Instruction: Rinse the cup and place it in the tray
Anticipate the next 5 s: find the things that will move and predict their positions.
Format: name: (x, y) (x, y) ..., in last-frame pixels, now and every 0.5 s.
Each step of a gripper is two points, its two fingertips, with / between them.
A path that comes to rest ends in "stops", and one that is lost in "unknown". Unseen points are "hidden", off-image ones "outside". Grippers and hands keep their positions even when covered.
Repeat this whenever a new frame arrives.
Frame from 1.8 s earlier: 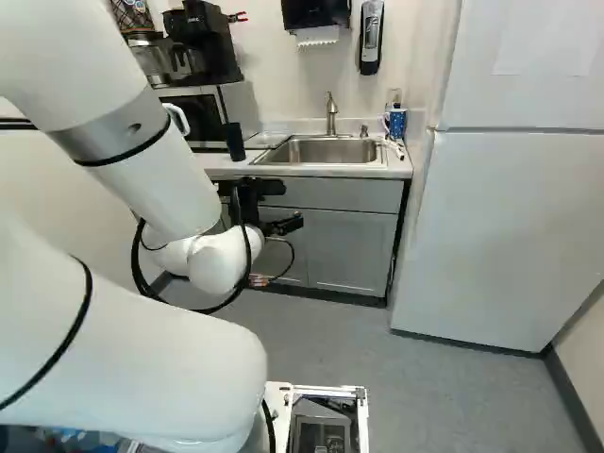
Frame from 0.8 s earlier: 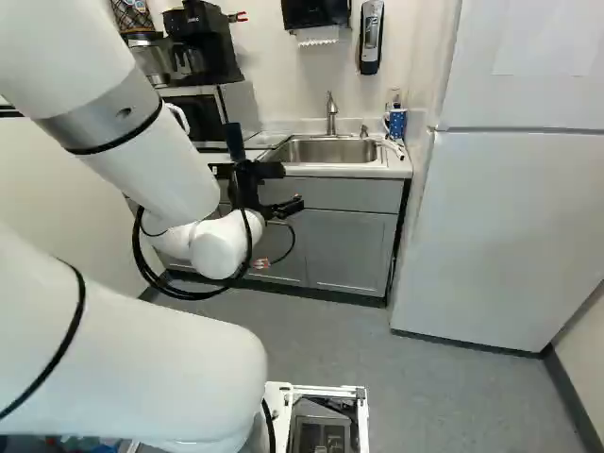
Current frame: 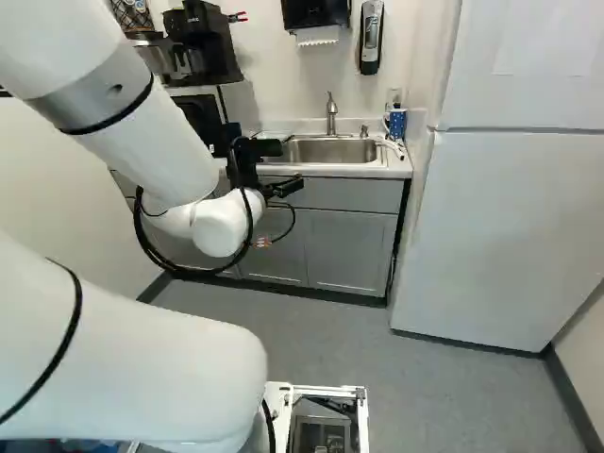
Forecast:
black robot gripper: (237, 179)/(302, 181) (237, 166)/(302, 167) (237, 155)/(302, 156) (237, 143)/(302, 144) (237, 133)/(302, 134) (237, 125)/(302, 126) (237, 117)/(302, 118) (237, 110)/(302, 111) (237, 101)/(302, 102) (237, 96)/(302, 96) (237, 95)/(302, 95)

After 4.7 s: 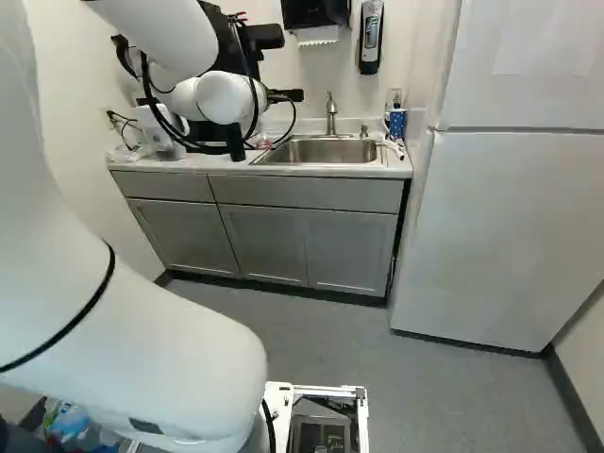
dark blue cup: (235, 142) (235, 142) (233, 143) (225, 146) (214, 150) (200, 155) (187, 160) (187, 163) (185, 165) stops
metal faucet handle: (330, 99) (330, 99) (330, 99) (326, 100) (320, 101) (314, 102) (310, 104) (318, 105) stops

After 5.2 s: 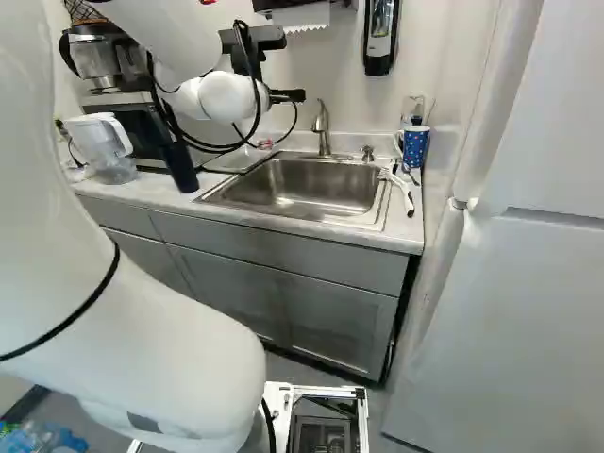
black robot gripper: (241, 95)/(305, 95) (251, 96)/(310, 96) (261, 98)/(316, 99) (270, 100)/(321, 101) (277, 102)/(325, 103) (280, 102)/(326, 103) (283, 102)/(327, 103) (284, 100)/(327, 101) (284, 98)/(328, 99) (282, 99)/(329, 101) (283, 101)/(333, 105)

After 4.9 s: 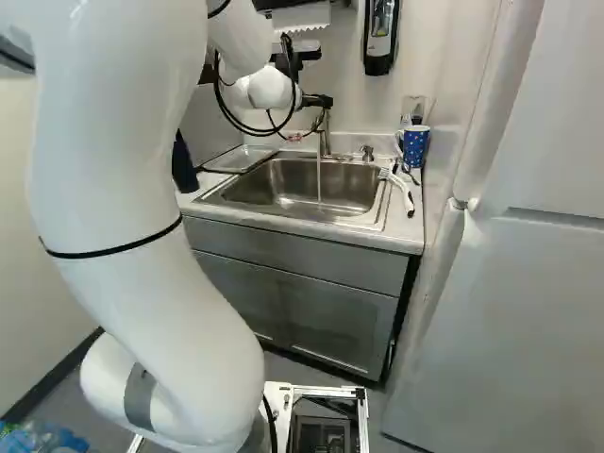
black robot gripper: (283, 100)/(332, 103) (284, 107)/(336, 111) (284, 131)/(338, 140) (281, 163)/(338, 170) (275, 167)/(332, 173) (262, 169)/(319, 173) (245, 171)/(302, 173) (229, 173)/(285, 172) (216, 174)/(271, 170) (201, 176)/(255, 169) (187, 179)/(239, 172)

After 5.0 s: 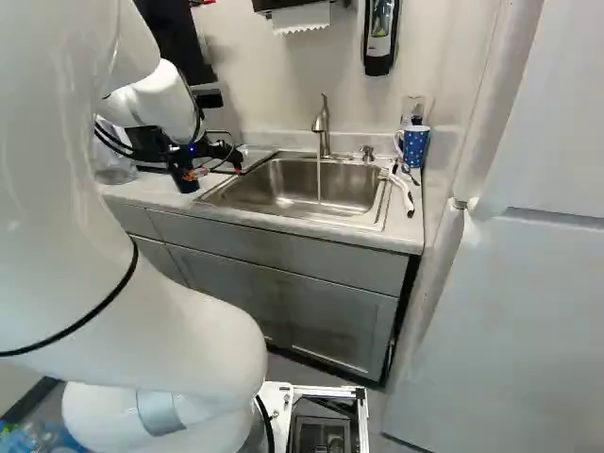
black robot gripper: (187, 179)/(239, 172) (173, 179)/(224, 171) (166, 181)/(217, 172) (163, 176)/(214, 167) (159, 173)/(210, 164) (158, 170)/(209, 163) (158, 168)/(208, 162) (159, 167)/(208, 160) (161, 165)/(208, 159) (166, 164)/(202, 158) (170, 163)/(196, 158)

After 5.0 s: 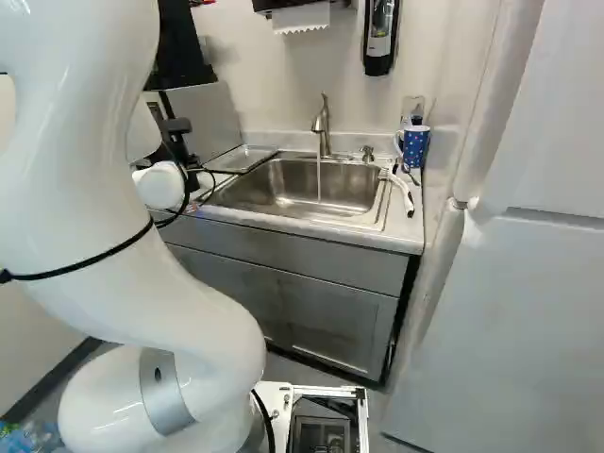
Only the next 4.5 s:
dark blue cup: (180, 167) (187, 160) (202, 151) (217, 146) (233, 142) (248, 143) (264, 152) (279, 160) (293, 165) (307, 167)
black robot gripper: (170, 163)/(196, 158) (176, 157)/(202, 151) (191, 147)/(217, 143) (206, 141)/(233, 137) (221, 136)/(249, 132) (237, 137)/(264, 134) (252, 146)/(280, 143) (267, 153)/(294, 151) (281, 157)/(309, 156) (294, 158)/(322, 158)

